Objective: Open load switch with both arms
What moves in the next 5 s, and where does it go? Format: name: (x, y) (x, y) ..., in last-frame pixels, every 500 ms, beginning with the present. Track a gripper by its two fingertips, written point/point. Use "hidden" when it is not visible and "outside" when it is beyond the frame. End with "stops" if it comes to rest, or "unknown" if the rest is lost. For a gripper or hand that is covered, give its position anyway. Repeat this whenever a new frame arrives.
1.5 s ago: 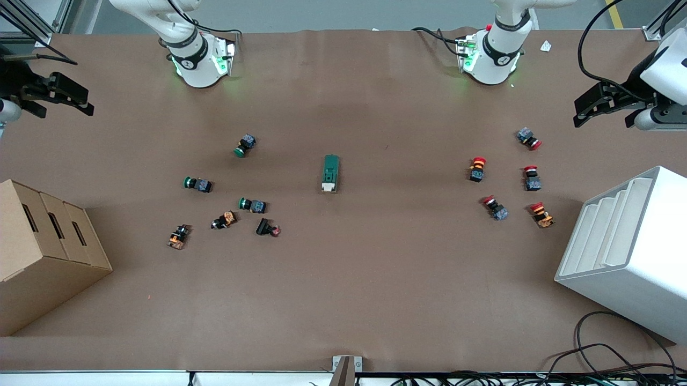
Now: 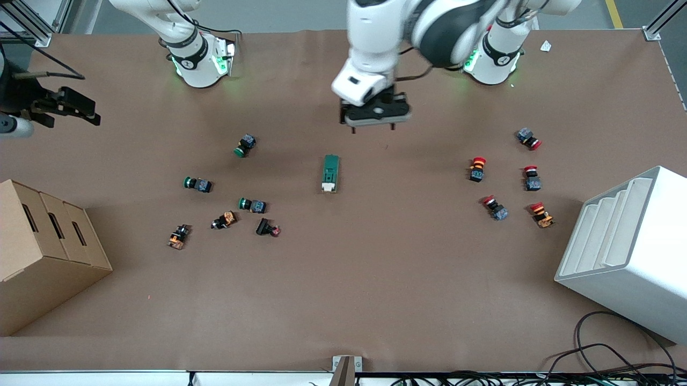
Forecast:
robot's left gripper: (354, 131)/(390, 128) (322, 144)/(351, 137) (315, 154)/(342, 149) (316, 157)/(342, 156) (321, 163)/(346, 162) stops
robot's right gripper: (55, 124)/(98, 121) (86, 142)/(125, 145) (197, 156)/(227, 175) (270, 164)/(289, 189) (309, 175)/(321, 201) (318, 166)/(330, 191) (313, 153)/(325, 178) (319, 144)/(332, 169) (319, 137)/(332, 161) (316, 141)/(330, 164) (240, 170)/(269, 188)

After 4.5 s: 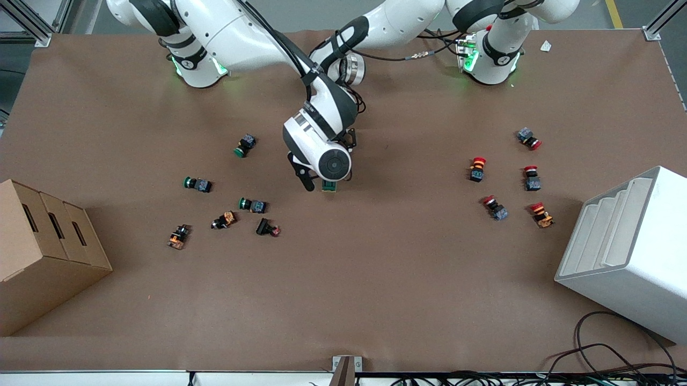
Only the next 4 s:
robot's left gripper: (321, 161)/(346, 160) (320, 161)/(346, 160) (314, 156)/(341, 153) (327, 161)/(359, 153) (379, 181)/(417, 171) (471, 198)/(514, 188) (561, 175)/(610, 172) (592, 148)/(639, 145) (587, 123)/(632, 120)
robot's right gripper: (317, 139)/(331, 163) (252, 167)/(279, 186) (148, 189)/(184, 195) (71, 184)/(110, 186) (53, 175)/(93, 177) (62, 169)/(101, 171) (68, 156)/(108, 157) (57, 134)/(99, 135) (40, 115)/(83, 117)

